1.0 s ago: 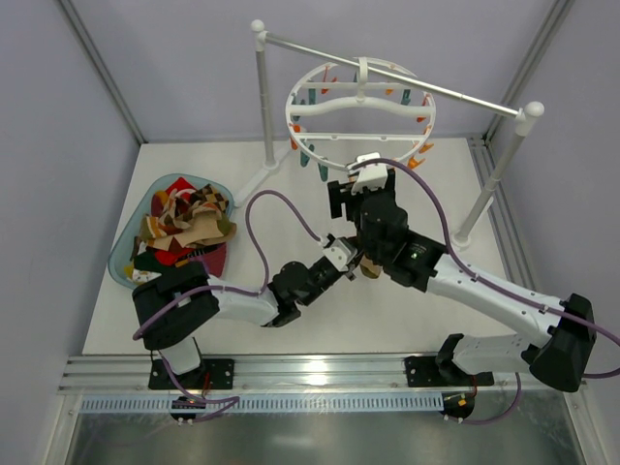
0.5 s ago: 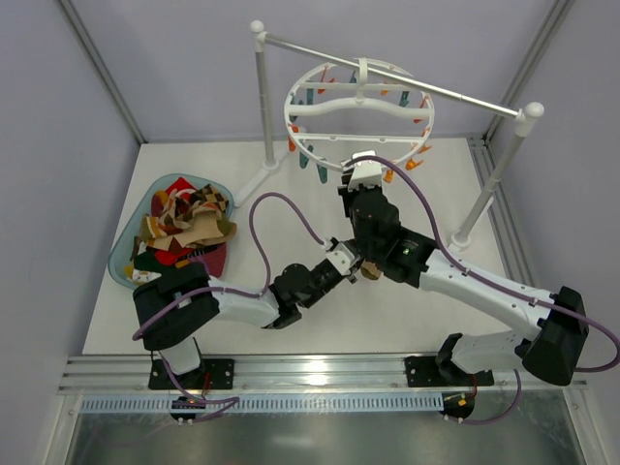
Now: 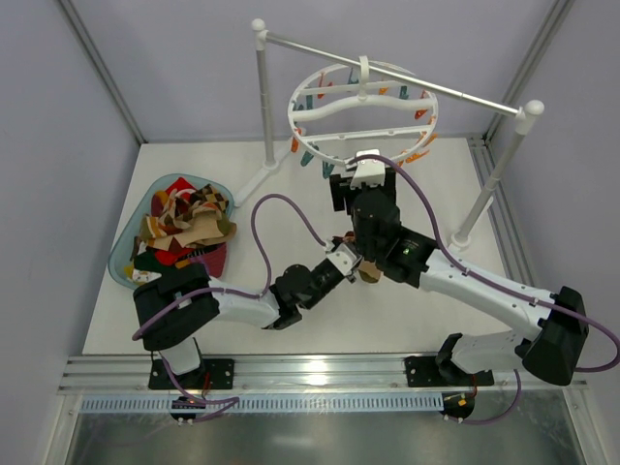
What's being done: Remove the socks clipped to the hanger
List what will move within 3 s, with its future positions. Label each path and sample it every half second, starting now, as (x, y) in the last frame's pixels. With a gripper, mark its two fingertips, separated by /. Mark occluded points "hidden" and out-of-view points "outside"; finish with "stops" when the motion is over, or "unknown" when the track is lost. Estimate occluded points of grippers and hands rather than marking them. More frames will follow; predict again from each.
tan sock with olive toe: (361, 256) (296, 216) (221, 193) (201, 203) stops
robot's left gripper: (373, 239)/(373, 239) (288, 195)/(288, 195) (189, 166)/(189, 166) (164, 196)/(164, 196) (177, 213)/(177, 213) (158, 224)/(181, 201) (212, 208)/(247, 204)
robot's right gripper: (345, 179)/(378, 175) (351, 181)/(393, 176) (351, 184)/(393, 179) (352, 186)/(393, 180) (354, 188)/(395, 181) (353, 188)/(394, 181) (365, 195)/(406, 188)

